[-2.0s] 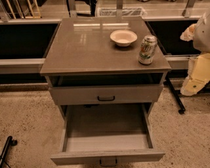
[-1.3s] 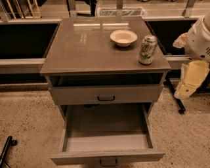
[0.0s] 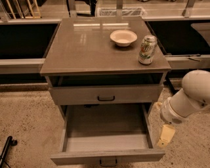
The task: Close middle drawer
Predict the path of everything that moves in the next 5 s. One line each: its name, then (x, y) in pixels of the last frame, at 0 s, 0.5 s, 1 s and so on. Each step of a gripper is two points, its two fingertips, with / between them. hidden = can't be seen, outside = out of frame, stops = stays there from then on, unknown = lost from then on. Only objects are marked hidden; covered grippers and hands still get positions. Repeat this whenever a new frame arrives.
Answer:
gray drawer with black handle: (108, 135) (108, 135) (108, 135) (108, 135) (108, 135) (108, 135) (108, 135) (108, 135) (108, 135) (108, 135) (107, 128)
robot gripper with yellow fingers: (155, 105)/(159, 146) (153, 107)/(157, 148) (143, 123)/(147, 156) (133, 139)/(135, 154) (127, 148)/(128, 154) (131, 148)/(132, 154) (132, 151)/(133, 157) (130, 155)/(131, 162) (128, 156)/(133, 165) (127, 155)/(136, 167) (127, 140)/(140, 167)

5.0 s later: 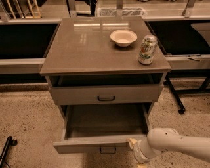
robot gripper with yellow fingers: (127, 140)/(140, 167) (127, 140)/(137, 167) (125, 139)/(131, 167) (125, 140)/(135, 167) (125, 141)/(138, 167) (126, 139)/(139, 167) (128, 133)/(140, 167) (129, 142)/(137, 167) (131, 152)/(136, 167) (130, 157)/(133, 165) (128, 153)/(131, 161)

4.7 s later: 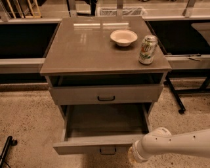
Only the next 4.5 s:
gray drawer with black handle: (107, 129) (107, 129) (107, 127) (107, 123) (107, 120) (107, 118) (106, 117) (106, 115) (106, 113) (106, 112)
robot gripper with yellow fingers: (129, 155)/(132, 163) (127, 151)/(130, 160) (126, 145)/(131, 160) (124, 137)/(134, 161) (123, 129)/(136, 163) (124, 126)/(133, 150) (125, 124)/(129, 136) (126, 120)/(127, 126) (126, 115)/(128, 129) (126, 109)/(130, 135)

